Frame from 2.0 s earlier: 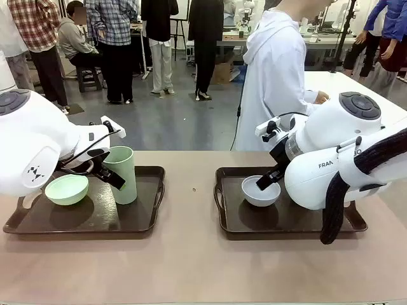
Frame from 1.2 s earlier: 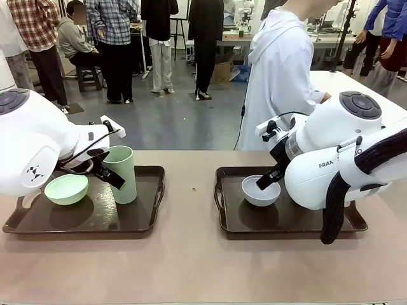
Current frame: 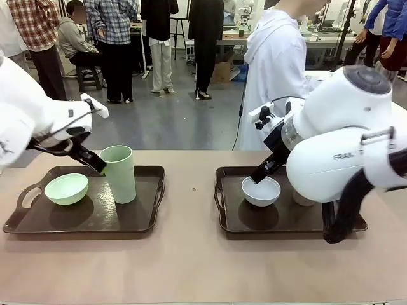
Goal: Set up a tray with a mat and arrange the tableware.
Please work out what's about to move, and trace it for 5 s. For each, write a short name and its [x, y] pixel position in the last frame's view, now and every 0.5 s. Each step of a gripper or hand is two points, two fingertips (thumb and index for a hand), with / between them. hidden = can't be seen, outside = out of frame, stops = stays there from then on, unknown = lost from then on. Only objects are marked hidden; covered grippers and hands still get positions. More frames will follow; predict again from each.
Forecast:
beige cloth mat: hidden hidden hidden [284, 108] [248, 109] [192, 110] [155, 121] [134, 134] [110, 140] [100, 143] [100, 144]
hand on the left: outside outside [316, 97]/[320, 103] [283, 103]/[286, 108] [231, 103]/[231, 109] [183, 101]/[180, 103] [149, 109]/[145, 109] [125, 122]/[119, 122] [96, 130]/[87, 131] [81, 134]/[70, 136] [81, 134]/[70, 137]
hand on the right: outside [314, 84]/[318, 83] [314, 86]/[319, 88] [297, 96]/[302, 97] [259, 102]/[264, 106] [205, 108]/[208, 114] [168, 121]/[170, 128] [148, 135]/[152, 143] [129, 140]/[134, 146] [121, 140]/[127, 146] [123, 140]/[130, 146]
robot's left gripper: [100, 171]/[77, 157] [93, 200]/[69, 186] [91, 200]/[67, 186] [52, 171]/[32, 172] [7, 141]/[5, 159] outside outside outside stops
robot's right gripper: [276, 164]/[254, 180] [319, 204]/[291, 225] [319, 202]/[291, 222] [366, 185]/[341, 183] [394, 179]/[390, 156] [397, 182]/[392, 156] outside outside stops

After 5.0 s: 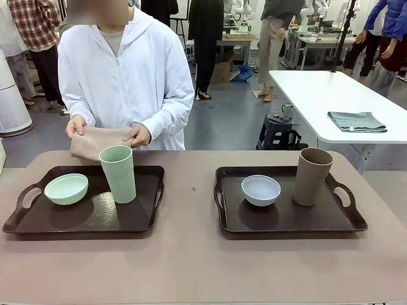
beige cloth mat: [100, 144] [104, 140] [105, 137] [97, 135] [114, 134] [121, 131] [121, 132] [124, 129] [116, 128] [113, 119] [108, 119]
hand on the left: [81, 134]/[70, 137] [86, 130]/[75, 134] [92, 124]/[80, 128] [102, 112]/[93, 117] [116, 104]/[111, 110] [118, 102]/[113, 107] [120, 104]/[116, 107] [111, 105]/[105, 109] [87, 105]/[79, 111] [57, 100]/[54, 105] [66, 90]/[64, 95]
hand on the right: [123, 140]/[130, 146] [127, 135]/[133, 142] [129, 132]/[133, 139] [123, 122]/[119, 132] [120, 104]/[119, 116] [120, 102]/[122, 110] [123, 102]/[125, 109] [129, 107]/[128, 114] [150, 110]/[149, 116] [171, 108]/[170, 115] [168, 116]/[167, 120]
robot's left gripper: outside outside outside outside [0, 117]/outside [34, 119]/[0, 133] [35, 117]/outside [41, 126]/[5, 137] [45, 146]/[10, 151] [50, 152]/[15, 157] [51, 153]/[16, 158]
robot's right gripper: outside outside outside [405, 173]/[406, 144] [323, 133]/[306, 124] [261, 136]/[244, 140] [254, 137]/[236, 141] [234, 144]/[221, 153] [186, 147]/[180, 158] [175, 149]/[171, 159] [174, 149]/[170, 159]

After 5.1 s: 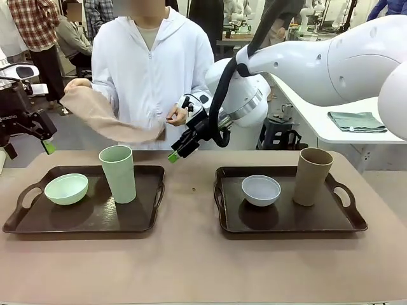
beige cloth mat: [107, 119] [109, 116] [118, 121] [117, 120] [114, 119] [111, 117] [116, 118] [118, 120] [117, 120] [118, 120] [119, 117]
hand on the left: [67, 88]/[65, 93] [97, 81]/[93, 87] [110, 80]/[104, 85] [108, 82]/[101, 87] [104, 83]/[95, 89] [101, 83]/[92, 88] [112, 85]/[106, 89] [117, 86]/[113, 91] [114, 85]/[109, 91] [112, 85]/[106, 91] [105, 79]/[98, 84]
hand on the right: [167, 118]/[167, 121] [135, 96]/[132, 102] [119, 83]/[114, 89] [117, 82]/[112, 92] [118, 88]/[112, 96] [116, 90]/[115, 94] [119, 87]/[118, 93] [121, 86]/[119, 93] [121, 85]/[118, 92] [121, 84]/[118, 92] [125, 81]/[123, 87]
robot's left gripper: [50, 154]/[16, 159] [44, 160]/[9, 163] [54, 175]/[23, 176] [56, 178]/[27, 177] [59, 180]/[29, 180] [60, 180]/[30, 180] [57, 182]/[28, 182] [59, 185]/[30, 186] [60, 190]/[43, 191] [59, 190]/[49, 190] [55, 188]/[53, 189]
robot's right gripper: [171, 151]/[168, 161] [153, 161]/[153, 174] [144, 171]/[145, 184] [134, 170]/[134, 185] [133, 172]/[133, 187] [133, 175]/[132, 190] [128, 174]/[126, 188] [121, 178]/[119, 192] [115, 183]/[114, 190] [116, 182]/[115, 190] [117, 179]/[116, 191]

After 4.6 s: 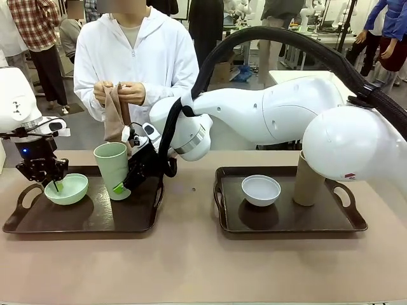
light green bowl: [66, 189] [67, 188] [62, 180] [32, 137] [20, 121] stops
light green cup: [114, 170] [116, 168] [114, 158] [100, 118] [95, 103] stops
beige cloth mat: [118, 119] [119, 116] [119, 111] [117, 101] [116, 95] [110, 115] [95, 159] [87, 184] [84, 202] [83, 212] [83, 210]
hand on the left: [112, 85]/[106, 91] [104, 78]/[96, 82] [90, 69]/[83, 72] [52, 48]/[56, 57] [37, 35]/[45, 45] [32, 65]/[41, 72] [17, 138]/[22, 147] [3, 183]/[3, 193] [18, 179]/[13, 189] [42, 168]/[33, 175] [54, 155]/[46, 156]
hand on the right: [121, 83]/[118, 91] [126, 80]/[124, 86] [130, 78]/[128, 82] outside outside [174, 102]/[172, 111] [160, 140]/[156, 149] [147, 183]/[150, 188] [154, 182]/[160, 188] [161, 170]/[166, 177] [167, 155]/[171, 157]
robot's left gripper: [58, 190]/[50, 190] [55, 187]/[54, 187] [50, 188]/[49, 188] [10, 137]/[8, 138] outside stops
robot's right gripper: [116, 183]/[115, 189] [116, 182]/[115, 189] [119, 170]/[116, 182] [110, 128]/[101, 140] [108, 118]/[97, 129] stops

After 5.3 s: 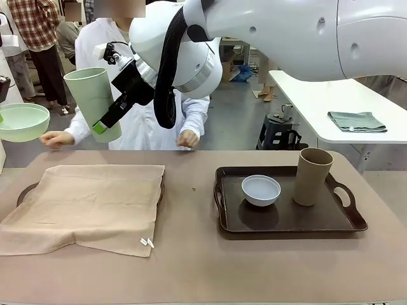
light green bowl: [20, 122] [28, 135] [45, 161] [49, 168] [55, 175] [65, 183] [72, 184] [76, 188] stops
light green cup: [95, 104] [101, 119] [110, 147] [109, 154] [109, 160] [113, 165] [116, 171] stops
hand on the left: [49, 142]/[41, 139] outside outside outside outside outside outside outside outside outside [314, 129]/[318, 128]
hand on the right: [178, 141]/[181, 145] outside outside outside outside [215, 146]/[217, 149] [219, 141]/[221, 144] outside outside outside outside
robot's left gripper: outside [8, 139]/[7, 139] [31, 167]/[29, 167] [33, 170]/[31, 170] [39, 177]/[38, 177] [51, 185]/[50, 185] [58, 186]/[57, 186] [62, 190]/[60, 190] [70, 187]/[53, 188] [71, 187]/[52, 188] [59, 182]/[36, 181]
robot's right gripper: [107, 119]/[96, 130] [116, 137]/[107, 148] [115, 158]/[108, 170] [113, 158]/[107, 171] [116, 172]/[110, 184] [117, 172]/[112, 185] [119, 180]/[116, 193] [120, 180]/[117, 193] [123, 178]/[118, 194] [131, 179]/[123, 192] [150, 181]/[138, 191]

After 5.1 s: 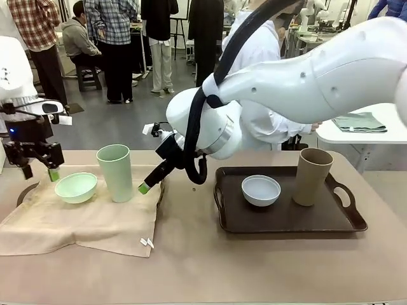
teal cloth mat: [357, 122] [357, 122] [358, 122] [347, 120] [335, 119] [326, 117] [319, 114] [301, 114] [271, 117] [255, 121] [259, 126]
hand on the left: [319, 126]/[322, 125] [354, 124]/[359, 128] [367, 126]/[371, 130] [352, 122]/[356, 127] [338, 119]/[341, 125] [329, 117]/[333, 124] outside [291, 108]/[290, 117] [259, 112]/[254, 120] [240, 115]/[233, 123] [242, 119]/[234, 126]
hand on the right: outside [328, 107]/[331, 104] [343, 107]/[349, 107] [337, 107]/[342, 108] [330, 108]/[335, 109] [326, 108]/[331, 109] outside [302, 105]/[308, 105] [279, 108]/[286, 109] [268, 111]/[275, 114] [276, 117]/[284, 122]
robot's left gripper: [53, 180]/[29, 178] [34, 165]/[8, 156] [54, 144]/[24, 140] [58, 142]/[27, 140] [58, 142]/[27, 140] [58, 142]/[27, 139] [53, 129]/[22, 133] outside outside outside outside
robot's right gripper: [155, 182]/[142, 191] [177, 175]/[153, 175] [206, 167]/[176, 167] [208, 165]/[177, 167] [207, 165]/[176, 167] [214, 159]/[182, 159] [283, 152]/[248, 140] [338, 151]/[312, 127] [349, 151]/[322, 125] [404, 154]/[391, 119] outside

